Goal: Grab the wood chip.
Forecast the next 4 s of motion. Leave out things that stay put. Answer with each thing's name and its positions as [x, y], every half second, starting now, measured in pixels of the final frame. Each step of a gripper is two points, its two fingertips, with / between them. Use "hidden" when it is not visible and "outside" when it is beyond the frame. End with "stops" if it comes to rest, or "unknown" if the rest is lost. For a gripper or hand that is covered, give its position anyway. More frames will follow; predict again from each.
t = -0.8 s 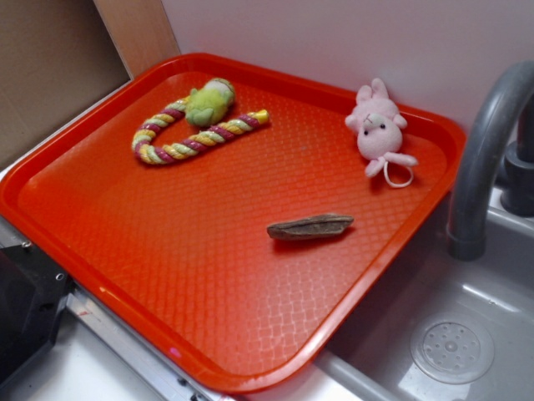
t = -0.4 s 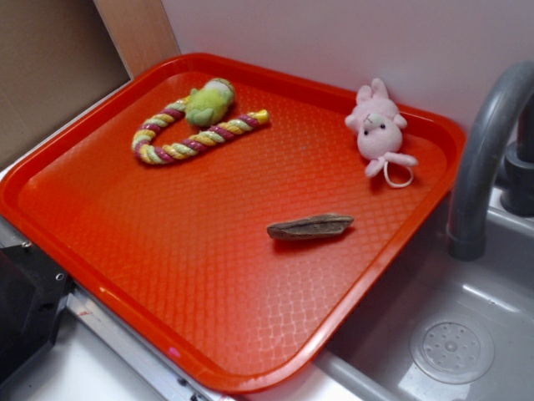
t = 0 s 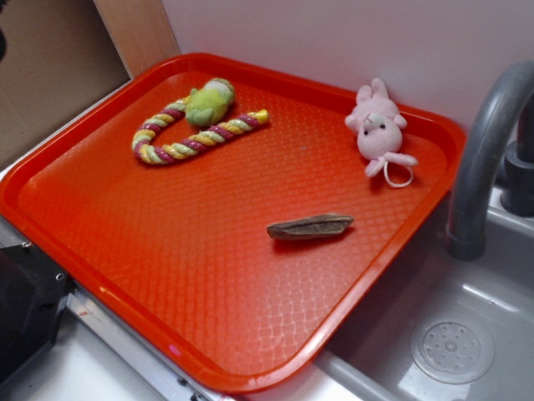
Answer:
brown wood chip: [310, 227] [310, 227] [310, 227] [310, 227] [310, 227] [311, 227] [310, 225] [292, 211] [247, 176]
robot's right gripper: outside [59, 32]/[73, 73] [181, 110]/[184, 162] [249, 165]/[254, 219] [275, 204]/[277, 260] [287, 220]/[286, 276] [291, 229]/[292, 264] [276, 231]/[279, 259] [193, 143]/[201, 164]

